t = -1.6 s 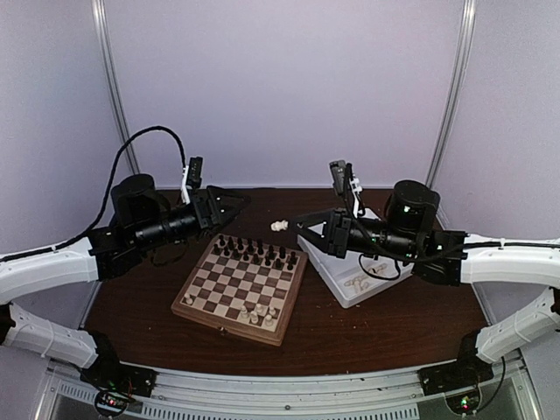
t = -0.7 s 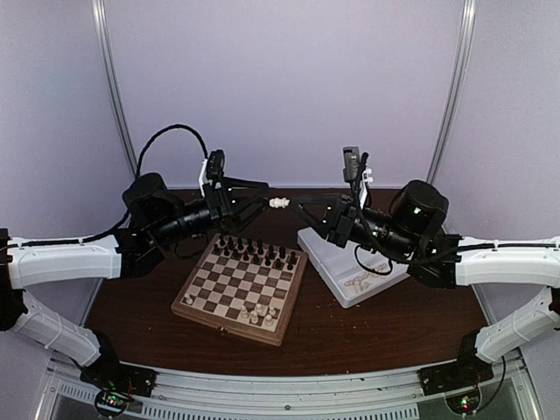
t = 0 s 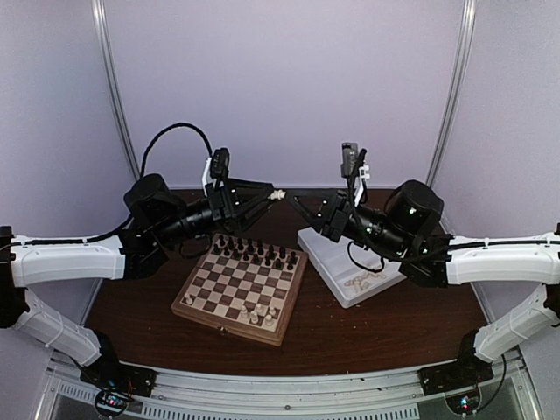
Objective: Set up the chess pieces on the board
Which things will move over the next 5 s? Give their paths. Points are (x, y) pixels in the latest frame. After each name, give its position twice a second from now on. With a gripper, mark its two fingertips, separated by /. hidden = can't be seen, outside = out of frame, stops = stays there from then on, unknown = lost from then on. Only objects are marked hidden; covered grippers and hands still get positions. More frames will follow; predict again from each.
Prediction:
white chess queen: (277, 195) (276, 196) (275, 197) (259, 210) (224, 249) (208, 287) (217, 305) (224, 309) (229, 309) stops
left gripper: (273, 186)/(273, 199) (270, 187)/(270, 197) (268, 188)/(267, 195) (252, 200)/(251, 207) (221, 239)/(218, 246) (208, 277)/(204, 283) (218, 295)/(213, 301) (227, 301)/(222, 307) (232, 301)/(227, 308) (235, 301)/(230, 308) (235, 297)/(228, 305)
right gripper: (285, 192)/(285, 198) (284, 193)/(284, 199) (283, 194)/(283, 200) (294, 197)/(292, 203) (323, 206)/(313, 212) (340, 215)/(323, 224) (344, 215)/(326, 224) (345, 216)/(328, 226) (350, 217)/(331, 226) (353, 217)/(335, 227) (358, 219)/(339, 228)

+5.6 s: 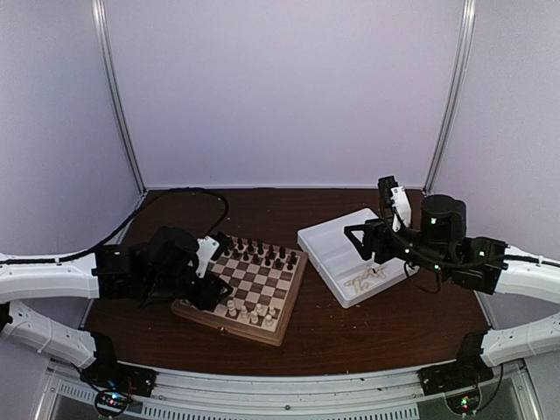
left gripper: (233, 289)/(223, 298) (235, 269)/(227, 278) (241, 271)/(233, 279) (245, 272)/(237, 280) (250, 273)/(242, 281) (252, 274)/(245, 281) stops
right gripper: (364, 222)/(344, 230) (404, 214)/(396, 222) (403, 247)/(390, 250) (405, 252)/(392, 255) (406, 256)/(393, 259) (404, 257)/(390, 259) (402, 254)/(390, 258) (400, 252)/(391, 255) (400, 253)/(392, 255) (401, 255)/(394, 256) (403, 255)/(398, 255)

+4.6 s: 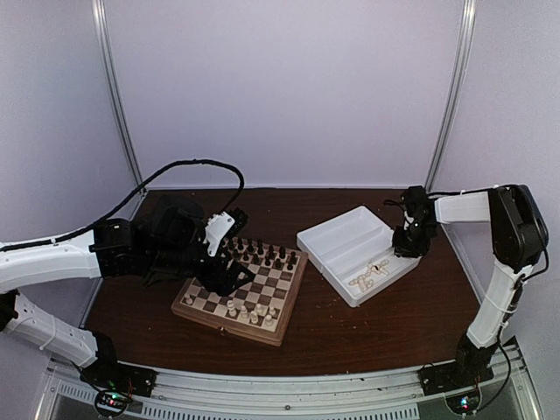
white chess pawn: hidden hidden hidden hidden hidden hidden (346, 246) (336, 255) (328, 262) (323, 265) (320, 266)
left gripper: (255, 275)/(248, 282) (255, 275)/(248, 282) (254, 273)/(247, 280) (256, 271)/(249, 278) (269, 262)/(263, 269) (282, 254)/(276, 260) (294, 249)/(289, 255) (303, 251)/(299, 256) (313, 252)/(310, 258) (321, 254)/(319, 259) (324, 255)/(322, 262)
right gripper: (402, 255)/(396, 255) (404, 255)/(398, 255) (405, 249)/(400, 248) (402, 244)/(398, 244) (383, 245)/(379, 246) (363, 245)/(360, 249) (347, 249)/(344, 254) (338, 258)/(335, 263) (330, 264)/(328, 270) (326, 266)/(323, 271) (322, 265)/(320, 270)

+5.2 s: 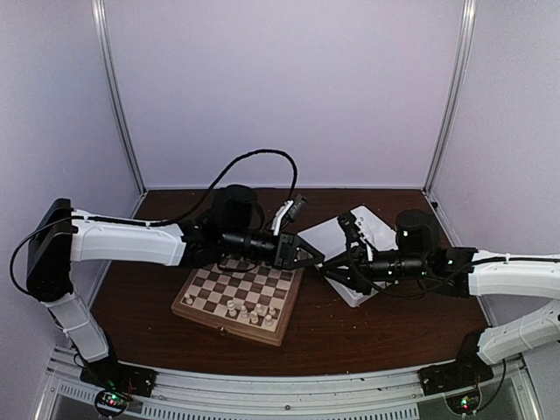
white chess pawn: (319, 266) (319, 266) (319, 267) (318, 268) (318, 270) (318, 273) (316, 271) (308, 268) (277, 275) (256, 289) (249, 300)
left gripper: (325, 255)/(322, 262) (325, 256)/(322, 262) (325, 257)/(323, 262) (325, 258)/(322, 263) (324, 260)/(321, 265) (322, 263)/(319, 268) (319, 263)/(317, 268) (312, 258)/(308, 264) (280, 266)/(276, 272) (261, 281)/(256, 286) (255, 292)/(249, 297)
right gripper: (321, 266)/(319, 270) (321, 266)/(319, 270) (321, 266)/(319, 270) (322, 266)/(319, 271) (323, 265)/(319, 272) (325, 260)/(318, 272) (330, 253)/(314, 275) (341, 248)/(322, 271) (349, 246)/(329, 269) stops

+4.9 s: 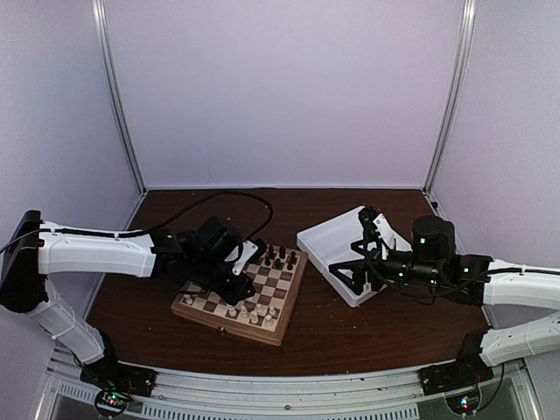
left gripper: (255, 291)/(249, 297) (255, 296)/(248, 300) (256, 298)/(248, 303) (257, 299)/(248, 303) (259, 300)/(248, 305) (254, 286)/(243, 292) (246, 268)/(237, 276) (239, 264)/(230, 272) (233, 264)/(225, 271) stops
right gripper: (350, 246)/(329, 268) (350, 247)/(328, 269) (350, 248)/(327, 269) (350, 248)/(327, 269) (350, 249)/(327, 269) (366, 249)/(350, 264) (386, 248)/(379, 257) (382, 249)/(390, 258) (379, 254)/(390, 264) (377, 256)/(389, 267) (381, 256)/(386, 261)

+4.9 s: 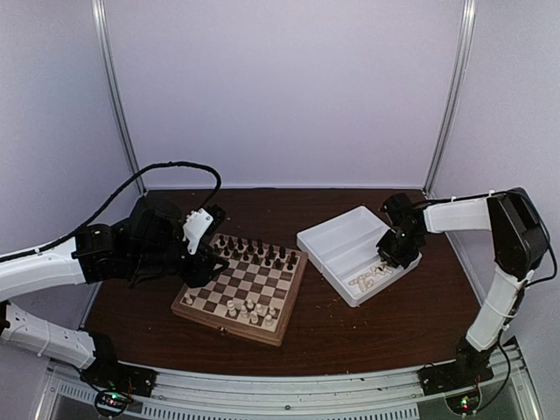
tall white chess piece: (382, 265) (388, 250) (384, 251) (378, 251) (371, 252) (364, 251) (356, 242) (347, 234) (331, 231) (308, 233) (293, 234)
left gripper: (229, 262)/(222, 270) (229, 263)/(222, 271) (235, 269)/(227, 276) (236, 268)/(228, 276) (237, 268)/(229, 276) (239, 267)/(232, 275) (248, 263)/(241, 270) (257, 259)/(251, 266) (269, 255)/(263, 262) (283, 250)/(279, 257) (293, 244)/(290, 251)
right gripper: (381, 258)/(386, 263) (386, 243)/(390, 248) (381, 243)/(385, 249) (374, 244)/(379, 249) (368, 244)/(372, 249) (361, 243)/(365, 248) (353, 234)/(356, 239) (345, 225)/(346, 229) (329, 221)/(329, 226) (305, 224)/(305, 229) (290, 225)/(290, 230)

